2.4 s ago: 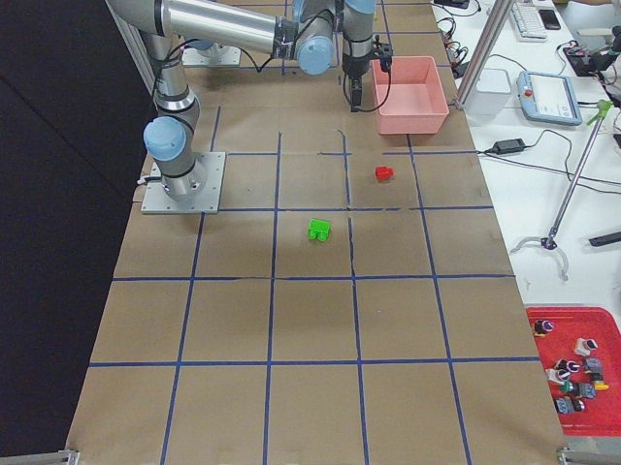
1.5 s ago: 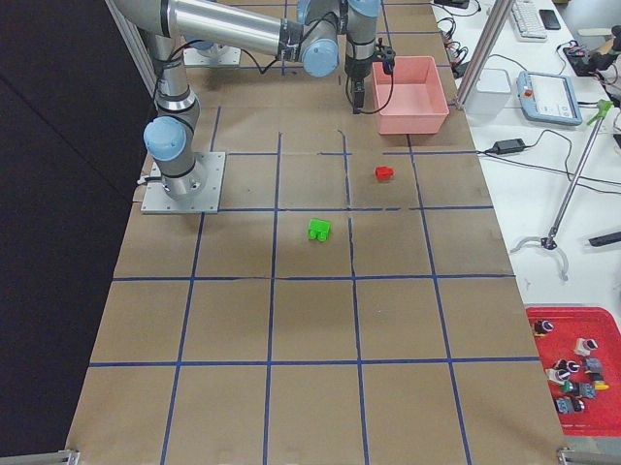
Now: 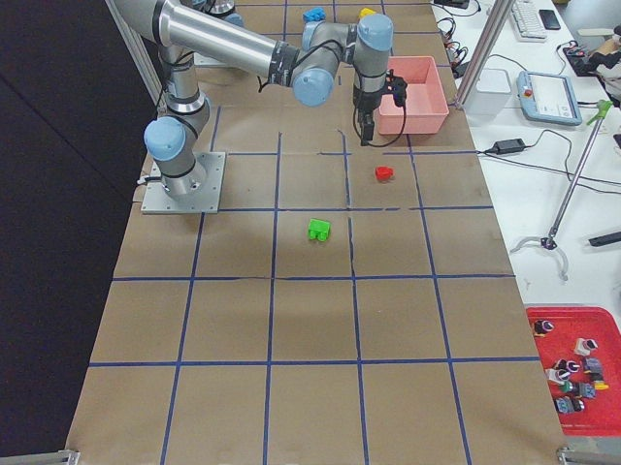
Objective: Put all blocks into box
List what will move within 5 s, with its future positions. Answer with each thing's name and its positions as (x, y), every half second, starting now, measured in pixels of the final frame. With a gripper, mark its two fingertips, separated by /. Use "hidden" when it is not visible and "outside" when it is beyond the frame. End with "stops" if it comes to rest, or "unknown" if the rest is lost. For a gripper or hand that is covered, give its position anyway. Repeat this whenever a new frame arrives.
green block: (318, 230) (318, 230) (318, 230) (318, 230) (318, 230) (318, 230) (319, 228) (322, 220) (344, 180) (386, 106) (403, 85)
robot's left gripper: outside outside outside (312, 2)/(325, 9) (312, 11)/(325, 17) (312, 15)/(325, 21) (314, 17)/(323, 21) (316, 13)/(324, 17) outside outside outside
robot's right gripper: (362, 122)/(364, 143) (350, 171)/(351, 196) (333, 200)/(332, 225) (325, 213)/(324, 239) (322, 220)/(321, 243) (318, 220)/(318, 241) (317, 222)/(317, 238) (325, 208)/(326, 225) (361, 148)/(369, 163) (385, 98)/(397, 109) (405, 80)/(418, 88)

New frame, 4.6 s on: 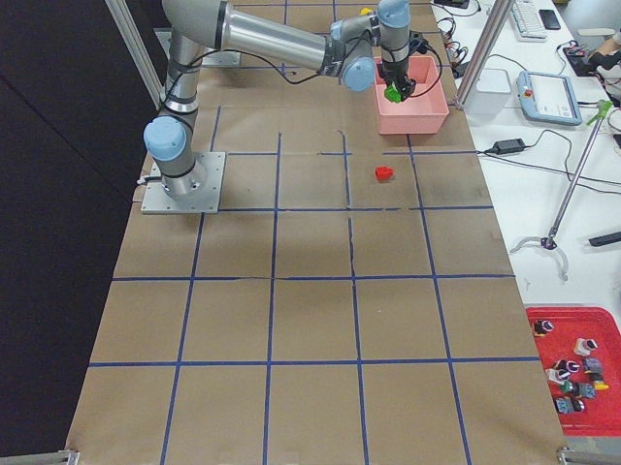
green block: (393, 93) (405, 83) (412, 89) (410, 117) stops
robot's left gripper: outside outside (392, 7)/(395, 14) (405, 25)/(407, 32) (404, 51)/(407, 59) (410, 63)/(414, 73) (408, 35)/(414, 48) outside/(395, 4) outside outside outside
robot's right gripper: (389, 93)/(402, 102) (406, 79)/(419, 87) (412, 68)/(428, 77) (413, 58)/(434, 70) (396, 94)/(414, 110) (381, 137)/(395, 155) (384, 154)/(396, 172) (380, 164)/(391, 182) (380, 164)/(390, 182) (381, 165)/(390, 182) (383, 170)/(387, 178)

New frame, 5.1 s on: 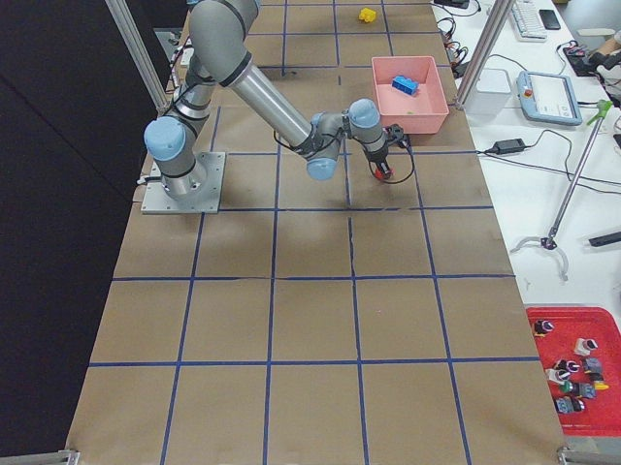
red block: (384, 173) (393, 140) (402, 107) (407, 85) (410, 100) (411, 110) stops
yellow block: (368, 15) (368, 15) (368, 15) hidden hidden hidden hidden hidden (405, 64) (395, 72) (384, 82)
robot's left gripper: outside (373, 11)/(365, 17) (371, 15)/(362, 21) (370, 16)/(364, 20) (373, 9)/(367, 14) outside outside (392, 12)/(397, 17) (404, 57)/(410, 64) (403, 57)/(411, 67) (391, 23)/(401, 34)
robot's right gripper: (384, 170)/(388, 177) (397, 142)/(401, 149) (402, 88)/(406, 94) (409, 64)/(417, 74) (394, 69)/(405, 85) (374, 60)/(384, 76) (346, 40)/(354, 57) (327, 58)/(331, 76) (323, 73)/(324, 91) stops

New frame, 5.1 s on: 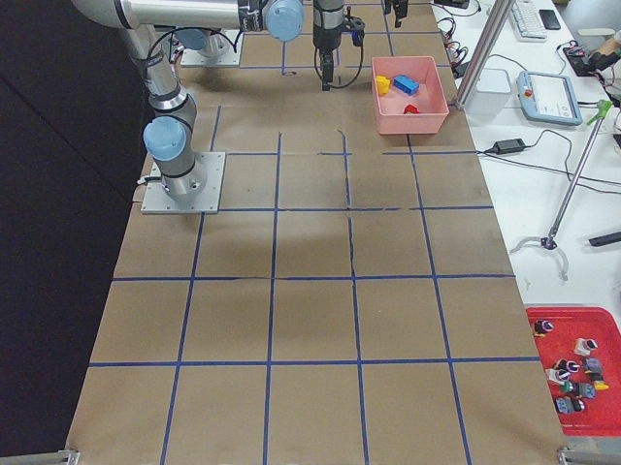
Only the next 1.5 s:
robot's left gripper: (388, 15)/(398, 27) outside outside outside

